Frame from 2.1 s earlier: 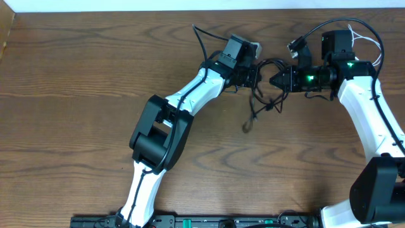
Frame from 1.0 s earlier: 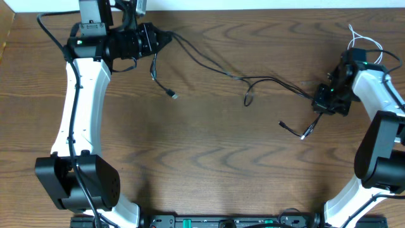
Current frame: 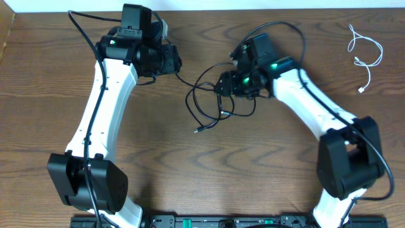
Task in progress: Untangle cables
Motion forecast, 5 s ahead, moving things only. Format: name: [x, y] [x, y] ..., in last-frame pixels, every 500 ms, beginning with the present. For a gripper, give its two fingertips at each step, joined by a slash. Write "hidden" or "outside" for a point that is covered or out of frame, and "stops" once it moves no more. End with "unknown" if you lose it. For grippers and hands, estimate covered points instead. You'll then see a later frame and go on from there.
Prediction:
black cable: [218, 105] [212, 107] [260, 79] [374, 64] [398, 88] [389, 106] [384, 109] stops
black cable: [208, 86] [208, 85] [208, 80] [208, 80] [208, 80] [208, 80] [208, 80] [209, 84] [211, 89] [213, 94] [213, 95]
robot's left gripper: [165, 65]/[181, 63] [159, 65]/[175, 63] [159, 65]/[175, 63] [159, 65]/[175, 63] [158, 65]/[175, 63] [158, 65]/[175, 62] [139, 70]/[158, 65] [139, 71]/[158, 65] [139, 72]/[158, 67] [139, 73]/[158, 68] [167, 113]/[187, 109]
robot's right gripper: [216, 89]/[231, 90] [209, 105]/[210, 105] [255, 38]/[255, 38] [393, 30]/[393, 30] outside [397, 57]/outside [248, 71]/[270, 68] [225, 93]/[239, 87] [232, 86]/[234, 85] [248, 84]/[248, 84] [257, 78]/[270, 78]

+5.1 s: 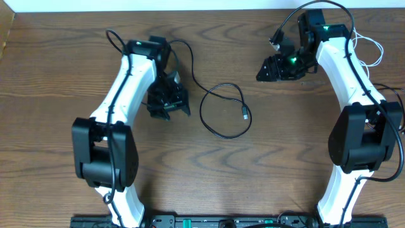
black cable: [213, 95] [213, 95] [215, 90] [218, 77] [204, 48] [199, 41] [195, 51] [204, 70] [289, 82] [358, 120] [376, 140]
robot's left gripper: [170, 117]/[189, 113] [201, 135]/[217, 128] [221, 130]/[225, 126] [234, 90]/[235, 90] [199, 26]/[200, 26] [195, 17]/[195, 17] [195, 25]/[196, 25] [176, 46]/[180, 43] [172, 55]/[182, 48] stops
robot's right gripper: [258, 78]/[271, 78] [261, 79]/[276, 78] [261, 78]/[276, 78] [253, 73]/[266, 71] [240, 56]/[253, 57] [193, 41]/[200, 47] [178, 66]/[178, 66] [215, 66]/[215, 66] outside outside outside

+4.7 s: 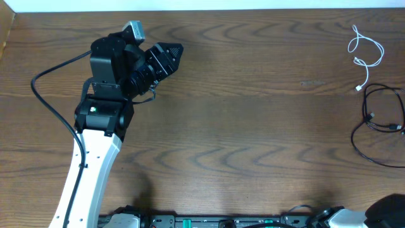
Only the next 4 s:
black cable: [379, 144] [377, 131] [379, 117] [380, 114] stops
robot's left gripper: [170, 54]/[181, 47] [172, 57]/[183, 49] [167, 77]/[188, 60] [167, 77]/[188, 60] [167, 77]/[188, 60] [167, 77]/[188, 60] [167, 77]/[188, 60] [162, 79]/[186, 65] [114, 110]/[148, 107]
robot's right gripper: outside [390, 37]/outside [353, 55]/[398, 62] [344, 120]/[385, 136] [320, 108]/[359, 111] [308, 122]/[342, 123] [306, 126]/[339, 128] stops

